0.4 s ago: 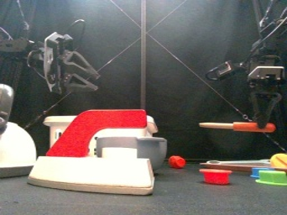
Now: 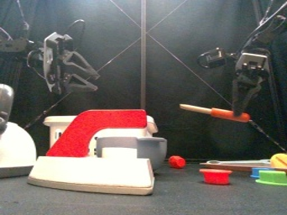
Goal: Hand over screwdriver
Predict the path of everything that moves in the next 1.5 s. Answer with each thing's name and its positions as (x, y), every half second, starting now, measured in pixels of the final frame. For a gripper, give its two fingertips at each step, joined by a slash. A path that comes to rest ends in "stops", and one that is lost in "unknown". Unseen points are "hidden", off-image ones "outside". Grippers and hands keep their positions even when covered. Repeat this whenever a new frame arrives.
orange-handled toy screwdriver: (220, 114) (174, 66) (150, 61) (136, 59)
left gripper: (99, 76)/(97, 88) (106, 56)/(106, 69) (122, 52)/(122, 65) (131, 49)/(132, 62)
right gripper: (237, 116)/(237, 114) (182, 71)/(188, 75) (156, 68)/(162, 72) (141, 66)/(146, 70)

